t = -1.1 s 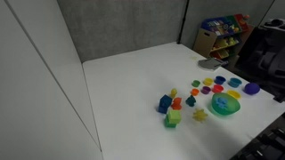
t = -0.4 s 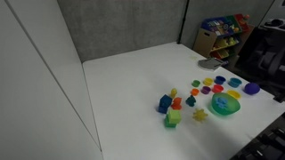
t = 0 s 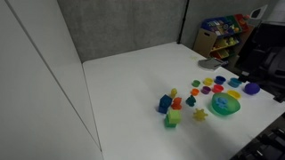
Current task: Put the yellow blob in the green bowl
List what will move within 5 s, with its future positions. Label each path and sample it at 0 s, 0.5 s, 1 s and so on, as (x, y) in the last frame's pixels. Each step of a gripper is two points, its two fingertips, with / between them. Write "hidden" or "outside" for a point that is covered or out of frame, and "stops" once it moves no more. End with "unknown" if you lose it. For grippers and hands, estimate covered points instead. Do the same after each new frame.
yellow star-shaped blob: (200, 116) (200, 116) (200, 116) (200, 116) (200, 116) (200, 116) (200, 115) (200, 107) (205, 95) (222, 87) (223, 97)
gripper: (251, 75)/(243, 82) (229, 82)/(220, 90) (221, 93)/(211, 102) (220, 102)/(207, 109) (217, 107)/(204, 113) (211, 111)/(198, 115) (207, 112)/(197, 116) (203, 107)/(197, 109) (206, 93)/(200, 95) (225, 86)/(218, 87) (240, 82)/(228, 85)

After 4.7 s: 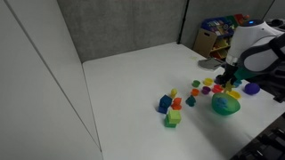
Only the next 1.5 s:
yellow star-shaped blob: (228, 86) (221, 102) stops
gripper: (231, 85)/(224, 87) (244, 79)/(229, 83) (246, 66)/(231, 71) (243, 49)/(230, 53)

